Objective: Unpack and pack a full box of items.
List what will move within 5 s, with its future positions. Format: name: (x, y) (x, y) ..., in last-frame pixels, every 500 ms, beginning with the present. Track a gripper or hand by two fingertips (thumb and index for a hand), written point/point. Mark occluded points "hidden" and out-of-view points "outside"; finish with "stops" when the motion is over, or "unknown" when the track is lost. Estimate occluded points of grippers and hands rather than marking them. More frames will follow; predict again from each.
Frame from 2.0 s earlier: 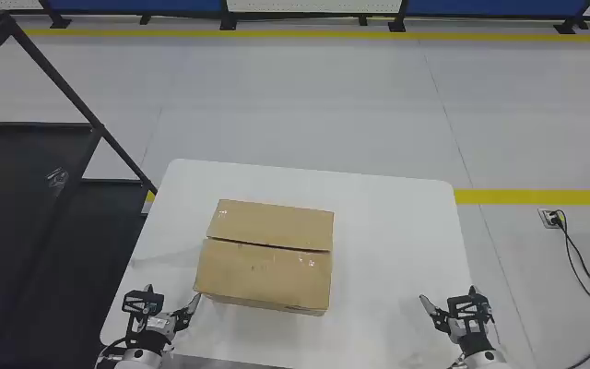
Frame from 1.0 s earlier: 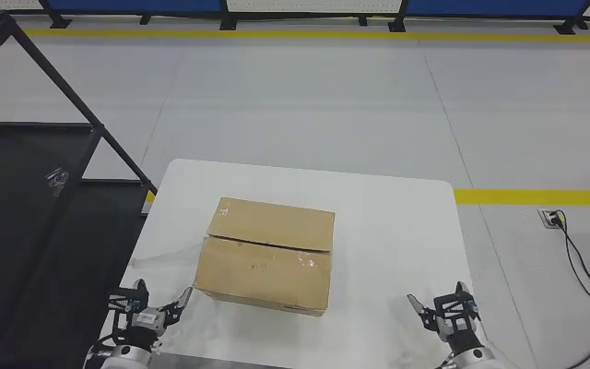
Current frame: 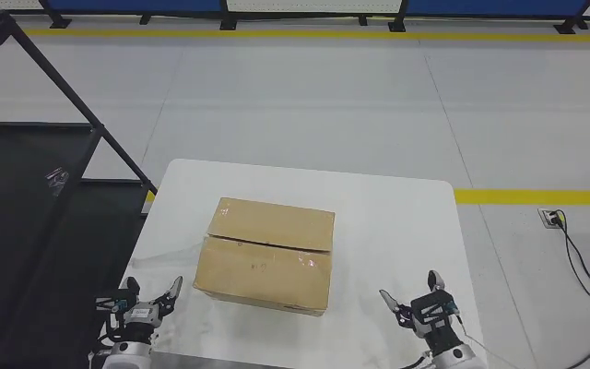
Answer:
brown cardboard box: (265, 256) (265, 256) (265, 256) (268, 251) (268, 250) (272, 249) (277, 249) (279, 247) (279, 245) stops
robot's left gripper: (125, 281)/(182, 278) (128, 278)/(184, 276) (132, 274)/(188, 272) (125, 271)/(183, 270) (149, 263)/(204, 265) (162, 253)/(215, 258) (169, 248)/(222, 254) (156, 279)/(210, 295) (169, 273)/(221, 292) (172, 262)/(224, 276) (151, 268)/(205, 277)
robot's right gripper: (378, 294)/(434, 272) (319, 333)/(363, 289) (306, 317)/(352, 279) (309, 301)/(357, 269) (311, 321)/(355, 275) (340, 322)/(387, 277) (347, 317)/(393, 275) (346, 314)/(390, 273) (345, 314)/(391, 273) (350, 315)/(396, 275) (328, 323)/(371, 281)

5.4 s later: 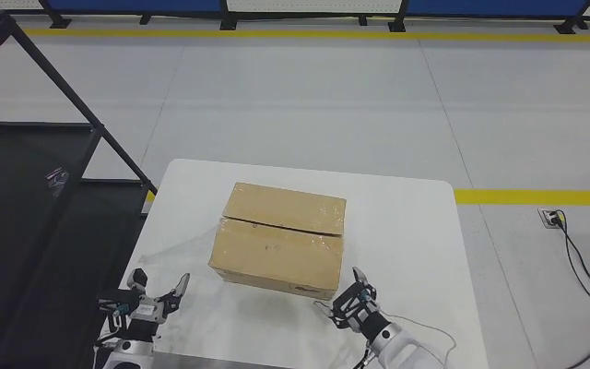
brown cardboard box: (280, 241) (280, 240) (280, 239) (280, 239) (280, 239) (280, 239) (280, 239) (278, 246) (277, 256) stops
robot's left gripper: (133, 271)/(189, 275) (130, 271)/(186, 274) (125, 271)/(182, 273) (122, 268)/(179, 271) (123, 256)/(178, 259) (123, 252)/(178, 255) (128, 247)/(183, 253) (142, 238)/(197, 261) (165, 261)/(212, 300) (172, 269)/(217, 306) (173, 269)/(217, 306)
robot's right gripper: (313, 306)/(356, 268) (316, 291)/(361, 258) (320, 287)/(367, 254) (327, 285)/(373, 243) (335, 264)/(364, 237) (334, 241)/(348, 228) (339, 280)/(336, 241) (327, 355)/(323, 283) outside/(318, 311) (311, 305)/(326, 263) (312, 263)/(325, 251)

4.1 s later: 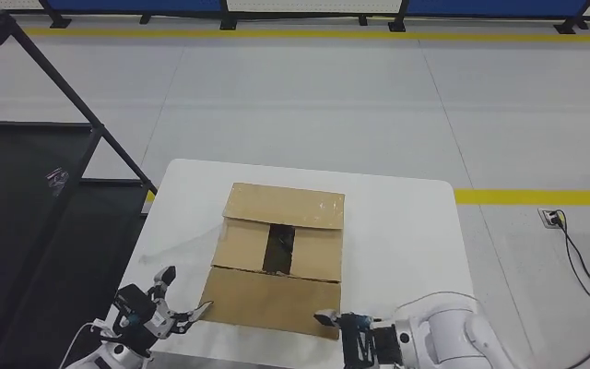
brown cardboard box: (277, 258) (277, 258) (277, 258) (277, 258) (277, 255) (279, 242) stops
robot's left gripper: (167, 265)/(213, 304) (173, 269)/(217, 306) (173, 269)/(217, 306) (172, 270)/(218, 306) (175, 273)/(220, 310) (176, 275)/(220, 312) (176, 275)/(220, 312) (177, 274)/(221, 311) (178, 274)/(222, 311) (170, 270)/(216, 305) (130, 266)/(186, 292)
robot's right gripper: outside/(317, 312) (310, 285)/(325, 257) (312, 263)/(325, 251) (309, 233)/(322, 246) (310, 187)/(321, 209) (311, 154)/(329, 176) (314, 152)/(330, 175) (320, 138)/(331, 168) (314, 147)/(329, 179) (307, 137)/(311, 168) (264, 193)/(281, 214)

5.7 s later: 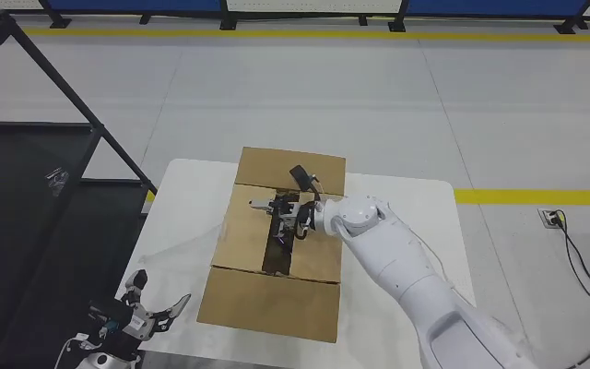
brown cardboard box: (279, 244) (279, 244) (279, 244) (274, 243) (270, 243) stops
robot's left gripper: (136, 269)/(191, 297) (141, 269)/(196, 299) (153, 248)/(209, 278) (142, 229)/(201, 248) (116, 235)/(177, 248) (116, 244)/(174, 253) (115, 240)/(172, 248) (124, 241)/(183, 261) (141, 217)/(196, 229) (120, 236)/(176, 241) (130, 236)/(184, 244)
robot's right gripper: (251, 201)/(273, 227) (251, 183)/(261, 217) (227, 165)/(237, 198) (196, 175)/(210, 202) (215, 178)/(219, 197) (261, 171)/(251, 190) (281, 186)/(269, 199) (284, 182)/(272, 197) (289, 184)/(275, 198) (291, 183)/(276, 199) (295, 181)/(280, 196)

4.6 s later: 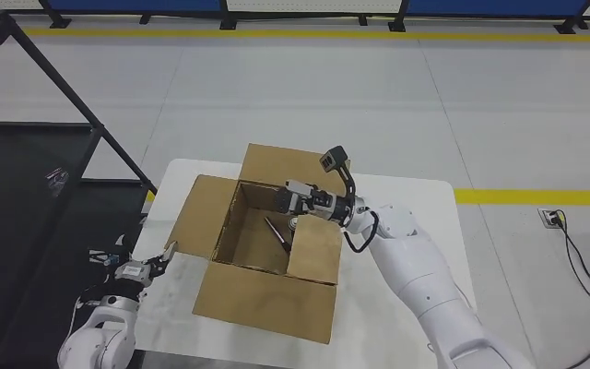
human hand: outside outside (93, 39)/(89, 46) (203, 71)/(199, 79) (443, 52)/(438, 60) outside outside outside outside outside outside
robot's left gripper: (121, 237)/(177, 243) (132, 236)/(186, 244) (125, 229)/(183, 240) (136, 223)/(199, 250) (146, 230)/(205, 259) (236, 226)/(274, 260) (251, 227)/(285, 251) (280, 237)/(308, 253) (297, 241)/(319, 249) (308, 228)/(324, 236) (344, 222)/(367, 238)
robot's right gripper: (290, 183)/(276, 199) (297, 181)/(281, 196) (296, 175)/(285, 197) (316, 170)/(301, 189) (314, 171)/(300, 189) (358, 195)/(341, 194) (380, 203)/(363, 199) (400, 199)/(379, 195) (424, 202)/(399, 199) (441, 205)/(410, 198) (491, 226)/(449, 210)

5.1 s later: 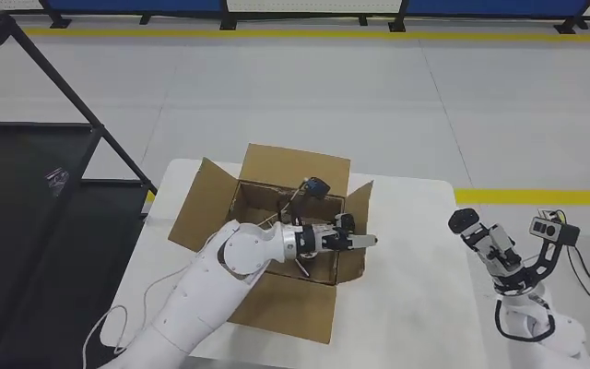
small stepped metal cylinder: hidden hidden (296, 227) hidden (296, 227) (296, 227) (296, 227) (296, 227) (294, 225) (282, 213) (344, 199)
robot's left gripper: (350, 223)/(376, 241) (363, 235)/(399, 251) (365, 235)/(402, 251) (340, 203)/(369, 225) (229, 198)/(243, 221) (190, 211)/(197, 233) (157, 206)/(159, 215) (144, 210)/(141, 218) stops
robot's right gripper: (499, 228)/(456, 212) (539, 234)/(489, 215) (538, 234)/(489, 215) (480, 228)/(453, 196) (339, 228)/(358, 191) (297, 240)/(321, 201) (275, 257)/(304, 214) (275, 246)/(306, 209) (284, 234)/(302, 215) (272, 218)/(280, 208) (322, 202)/(334, 192)

